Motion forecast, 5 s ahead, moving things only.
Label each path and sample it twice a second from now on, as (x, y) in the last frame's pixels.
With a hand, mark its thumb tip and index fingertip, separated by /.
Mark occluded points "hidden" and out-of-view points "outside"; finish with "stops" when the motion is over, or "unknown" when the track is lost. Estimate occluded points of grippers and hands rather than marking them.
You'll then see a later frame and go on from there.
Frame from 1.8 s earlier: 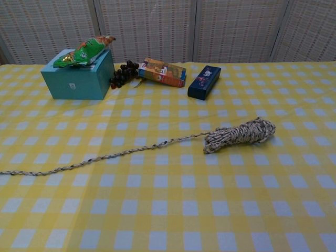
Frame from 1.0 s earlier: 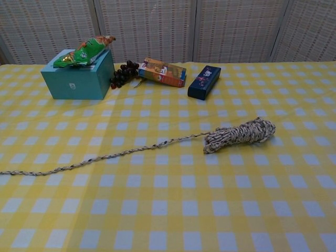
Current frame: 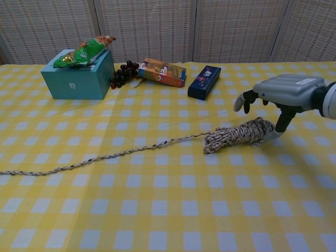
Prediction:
speckled rope bundle: (237, 135) (237, 135) (237, 134) (238, 123) (238, 106) (239, 92) (239, 85) (236, 83) (236, 84) (237, 85) (238, 85)
right robot hand: (261, 139)/(236, 110) (255, 146)/(233, 123) (250, 143)/(235, 127) (248, 130)/(239, 116) (246, 115)/(238, 98) (247, 103)/(240, 84) (246, 97)/(240, 76) (243, 94)/(238, 74) (243, 96)/(238, 75) stops
left robot hand: outside outside outside outside outside outside outside (0, 165)/(1, 148) (1, 170)/(8, 155) (4, 175)/(12, 163) (6, 174)/(12, 166)

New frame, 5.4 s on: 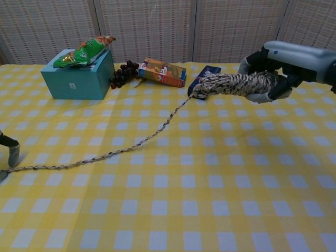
speckled rope bundle: (239, 85) (240, 85) (241, 82) (239, 78) (217, 67) (167, 50) (132, 49) (108, 62) (88, 75) (77, 77) (76, 59)
right robot hand: (246, 97)/(241, 76) (247, 96)/(242, 75) (247, 94)/(243, 74) (244, 90)/(241, 69) (221, 80)/(221, 57) (172, 64)/(175, 41) (138, 63)/(143, 40) (115, 76)/(119, 54) (97, 90)/(99, 67) (88, 95)/(91, 68) (89, 82)/(94, 51)
left robot hand: (7, 173)/(12, 167) (6, 173)/(10, 169) (6, 173)/(7, 170) (4, 170)/(5, 167) outside outside outside outside outside outside outside

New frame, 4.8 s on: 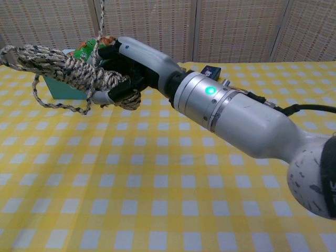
speckled rope bundle: (72, 74) (88, 33) (122, 5) (154, 1) (175, 1) (180, 1) (164, 2) (136, 15) (124, 25) (115, 44) (100, 62)
right robot hand: (86, 93)/(89, 64) (95, 56)/(102, 26) (109, 11)/(117, 0) (139, 0)/(148, 0) (157, 0)/(164, 0) (162, 0)/(168, 0) (150, 6)/(157, 0) (132, 27)/(141, 9) (126, 41)/(137, 20) (119, 58)/(128, 38) (108, 76)/(113, 54)

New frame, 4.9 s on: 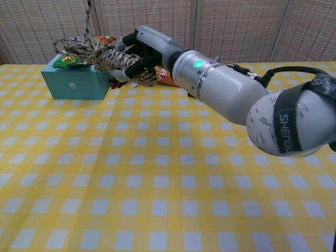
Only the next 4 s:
speckled rope bundle: (104, 58) (83, 78) (70, 77) (69, 51) (105, 7) (131, 2) (153, 1) (185, 1) (223, 2)
right robot hand: (111, 72)/(118, 51) (94, 93)/(97, 68) (81, 95)/(85, 67) (73, 70)/(83, 42) (85, 13)/(98, 0) (105, 0)/(117, 0) (126, 0)/(135, 0) (168, 8)/(175, 0) (209, 14)/(215, 0)
left robot hand: outside outside outside outside (52, 19)/(50, 14) (40, 25)/(39, 19) (20, 28)/(26, 19) outside outside

